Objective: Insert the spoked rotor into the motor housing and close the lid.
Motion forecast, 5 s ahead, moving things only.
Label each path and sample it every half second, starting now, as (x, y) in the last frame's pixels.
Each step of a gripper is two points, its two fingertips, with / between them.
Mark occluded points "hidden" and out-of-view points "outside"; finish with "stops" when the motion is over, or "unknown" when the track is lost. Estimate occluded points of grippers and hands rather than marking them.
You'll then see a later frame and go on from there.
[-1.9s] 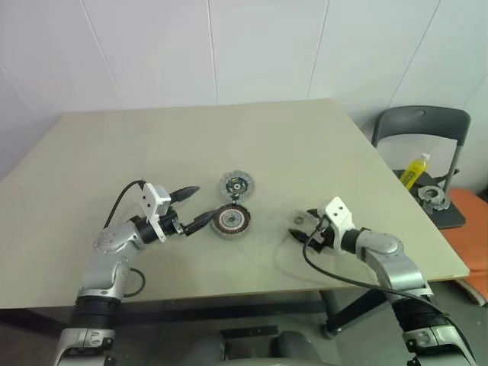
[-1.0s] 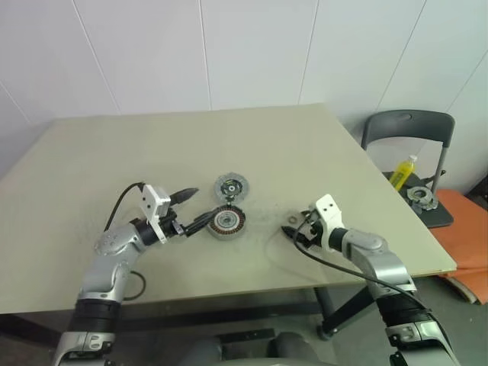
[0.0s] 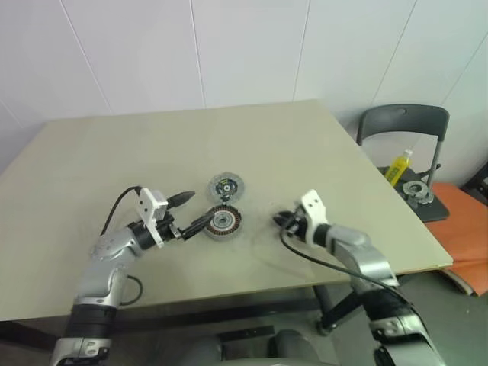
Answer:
small metal ring: (277, 218) hidden hidden hidden hidden (223, 218) (223, 219) hidden hidden (225, 216) (225, 216)
left gripper: (195, 193)/(214, 213) (184, 201)/(202, 222) (183, 199)/(202, 220) (182, 198)/(202, 218) (181, 197)/(201, 216) (179, 195)/(199, 214) (178, 196)/(199, 215) (180, 198)/(200, 216) stops
right gripper: (273, 219)/(279, 213) (230, 211)/(233, 207) (225, 215)/(228, 211) (220, 220)/(223, 215) (220, 220)/(223, 215) (221, 218)/(224, 214) (219, 219)/(222, 215) (214, 223)/(217, 219) (223, 213)/(226, 210) (233, 204)/(235, 201) (225, 205)/(227, 202)

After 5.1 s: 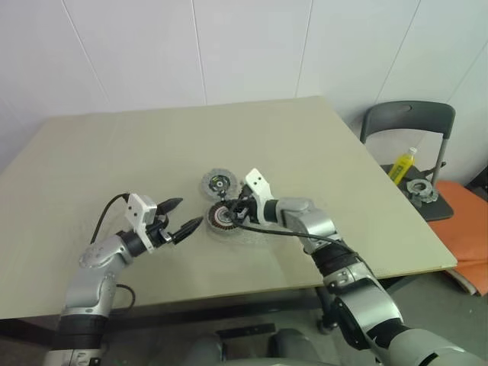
spoked rotor: (152, 223) (152, 223) (151, 223) (153, 223) (154, 223) (159, 220) (167, 210) (146, 214) (158, 201) (191, 191) (208, 198)
left gripper: (183, 199)/(204, 217) (183, 198)/(204, 217) (172, 194)/(190, 204) (161, 216)/(167, 222) (142, 217)/(149, 241) (144, 217)/(149, 239) (159, 201)/(162, 224) (162, 197)/(165, 203) (178, 183)/(181, 190) (210, 185)/(212, 190) (226, 205)/(223, 209)
right gripper: (224, 205)/(226, 202) (221, 214)/(223, 211) (216, 198)/(217, 195) (215, 205)/(216, 202) (213, 206)/(215, 203) (216, 205)/(216, 202) (214, 207)/(215, 204) (215, 204)/(216, 201) (216, 204)/(217, 201) (226, 203)/(227, 201) (231, 201)/(232, 199)

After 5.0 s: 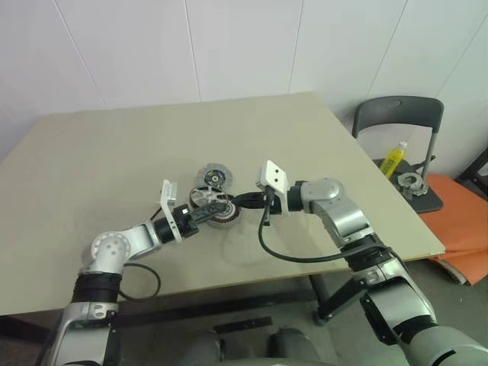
spoked rotor: (208, 198) (215, 199) (223, 205) (224, 197) (223, 199) (223, 202) (222, 204) (212, 204) (213, 204) (216, 201) (217, 202)
left gripper: (226, 205)/(223, 209) (231, 206)/(228, 210) (239, 214)/(235, 217) (238, 205)/(234, 210) (238, 210)/(234, 213) (237, 210)/(234, 214) (236, 208)/(232, 212) (230, 200)/(228, 208) (221, 203)/(220, 208) (227, 205)/(227, 210) (216, 176)/(220, 181)

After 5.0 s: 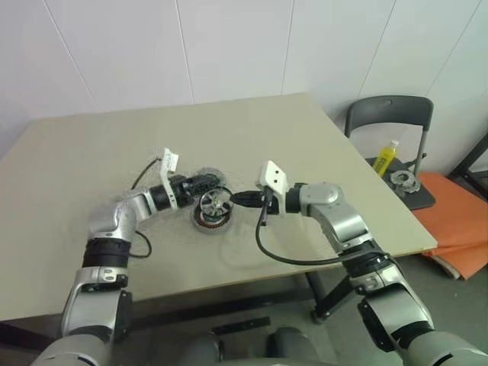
spoked rotor: (217, 202) (217, 202) (217, 202) (216, 201) (215, 203) (213, 207) (212, 211) (211, 212) (212, 212) (211, 212) (207, 213)
left gripper: (216, 176)/(220, 181) (201, 165)/(213, 176) (182, 162)/(196, 169) (184, 164)/(197, 171) (185, 164)/(198, 172) (186, 165)/(200, 174) (187, 168)/(200, 177) (188, 169)/(201, 178) (188, 170)/(201, 179) (189, 174)/(202, 184) (194, 184)/(208, 196)
right gripper: (230, 200)/(230, 197) (231, 194)/(233, 188) (225, 210)/(236, 188) (217, 207)/(231, 188) (217, 208)/(231, 190) (219, 208)/(230, 192) (224, 208)/(229, 195) (232, 206)/(234, 200) (229, 206)/(231, 202) (229, 209)/(231, 205) (227, 214)/(229, 211)

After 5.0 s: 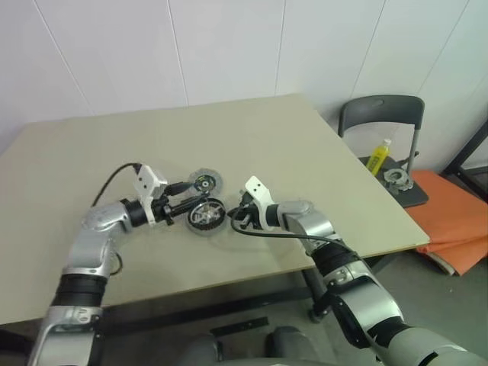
small metal ring: hidden hidden hidden hidden hidden (204, 215) (205, 215) (206, 214) (211, 214) (214, 214) (215, 214)
spoked rotor: (207, 213) (206, 213) (206, 213) (205, 213) (205, 212) (205, 182) (200, 167) (201, 178) (210, 185) (215, 187) (220, 193)
left gripper: (194, 184)/(208, 196) (198, 206)/(201, 227) (208, 213)/(208, 236) (209, 214)/(209, 232) (210, 213)/(209, 227) (208, 186)/(209, 194) (204, 160)/(202, 164) (196, 165)/(197, 170) (198, 170)/(203, 175) (202, 173)/(207, 178) (208, 178)/(213, 183)
right gripper: (227, 214)/(229, 211) (226, 213)/(228, 210) (226, 212)/(228, 210) (228, 211)/(230, 208) (229, 210)/(230, 208) (229, 210)/(230, 207) (237, 215)/(238, 213) (249, 223)/(249, 220) stops

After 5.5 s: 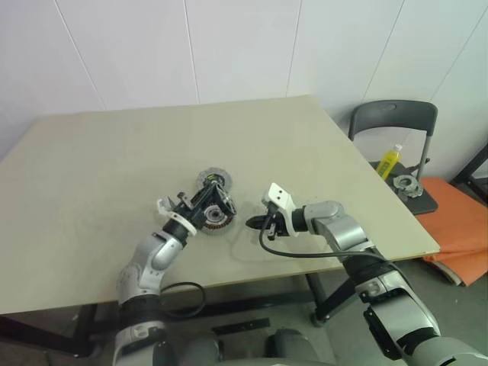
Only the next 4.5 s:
spoked rotor: (224, 200) (223, 201) (219, 200) (216, 198) (215, 202) (214, 211) (210, 214) (211, 212) (210, 211) (210, 204)
left gripper: (213, 184)/(219, 188) (213, 185)/(217, 190) (214, 180)/(215, 186) (213, 176)/(212, 183) (213, 181)/(211, 188) (215, 192)/(212, 198) (212, 201)/(209, 207) (209, 198)/(206, 204) (213, 202)/(210, 208) (215, 198)/(212, 204)

